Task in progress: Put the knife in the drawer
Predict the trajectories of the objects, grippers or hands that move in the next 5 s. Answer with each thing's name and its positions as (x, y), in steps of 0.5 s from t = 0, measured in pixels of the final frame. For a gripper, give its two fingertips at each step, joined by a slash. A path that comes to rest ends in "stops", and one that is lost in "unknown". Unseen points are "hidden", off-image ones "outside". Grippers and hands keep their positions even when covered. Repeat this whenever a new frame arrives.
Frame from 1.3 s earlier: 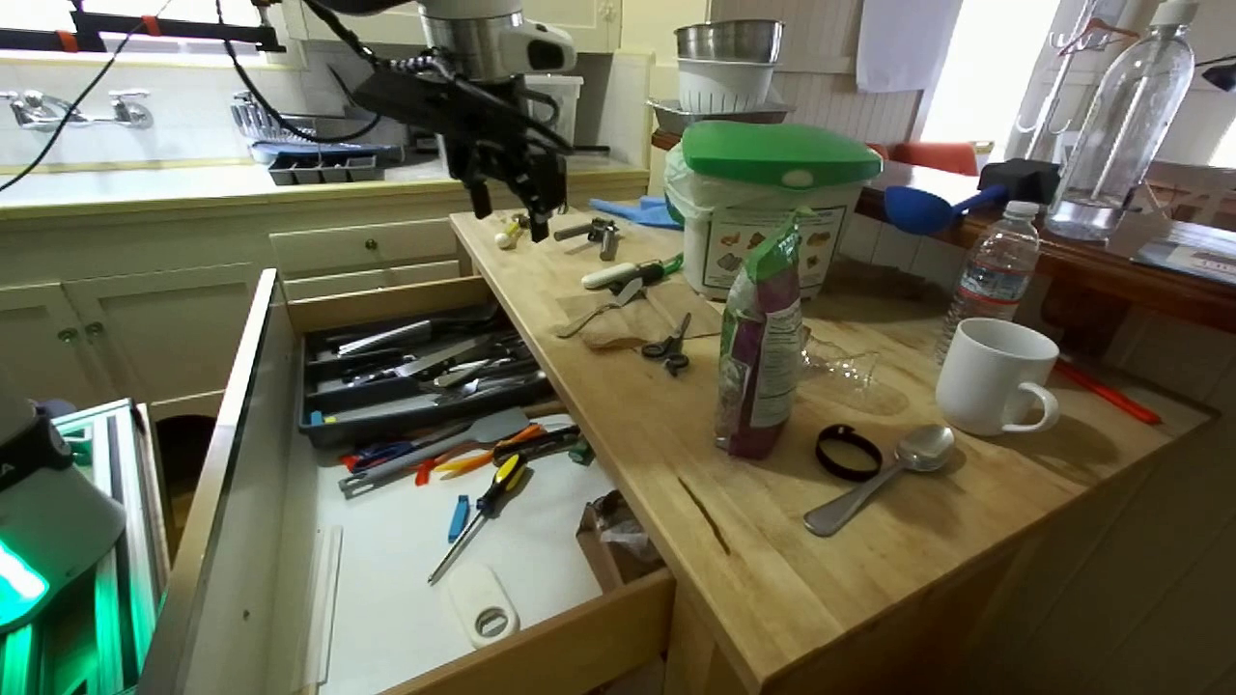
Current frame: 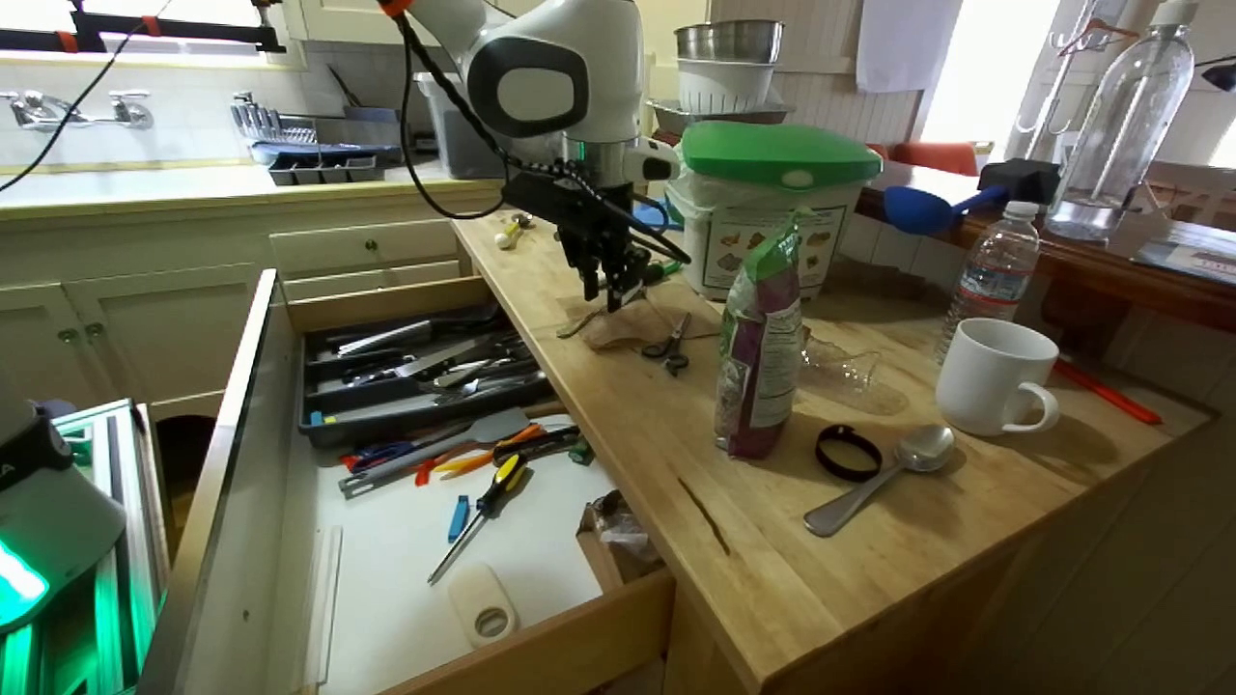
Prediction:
silver butter knife: (603, 307) (603, 307) (603, 307) (603, 308) (601, 296) (512, 257) (392, 211) (388, 228) (390, 240) (378, 264) (384, 291)
gripper: (615, 311)/(592, 300) (606, 306)/(588, 297) (611, 308)/(600, 303) (609, 314)/(598, 309) (605, 310)/(601, 308) (504, 244)/(501, 242) (400, 207)/(399, 205) (404, 251)/(404, 249) (402, 245)/(402, 243) (371, 264)/(371, 262) (381, 300)/(381, 298)

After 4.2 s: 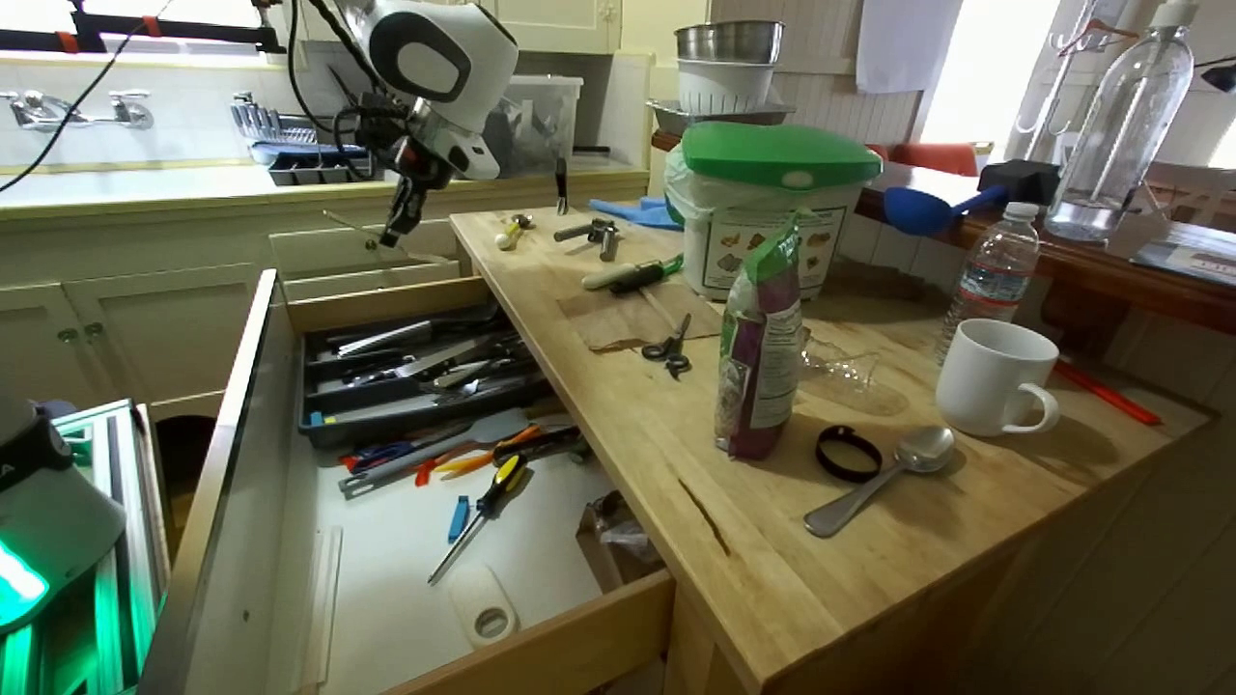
silver butter knife: (386, 241) (372, 279) (394, 298) (417, 315) (428, 329) (440, 333) (449, 339) (451, 346) (449, 350) stops
gripper: (388, 245)/(388, 243) (369, 280)/(369, 278) (393, 305)/(393, 303) (422, 321)/(421, 319) (433, 333)/(432, 331) (441, 335)/(440, 334) (451, 338)/(450, 336) (452, 344)/(451, 342) (451, 345)/(450, 343) (447, 353)/(446, 352) (451, 348)/(445, 341)

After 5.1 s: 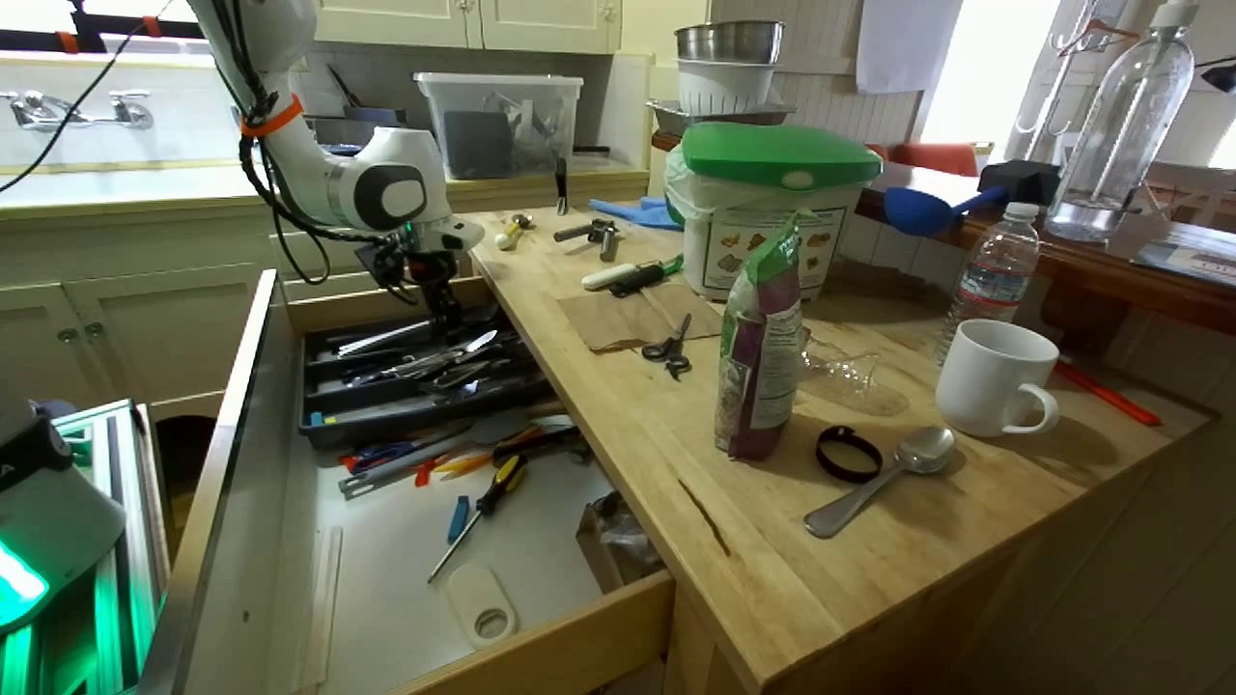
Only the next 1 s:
gripper: (454, 343)/(445, 333) (426, 315)/(410, 292) (383, 232)/(369, 213)

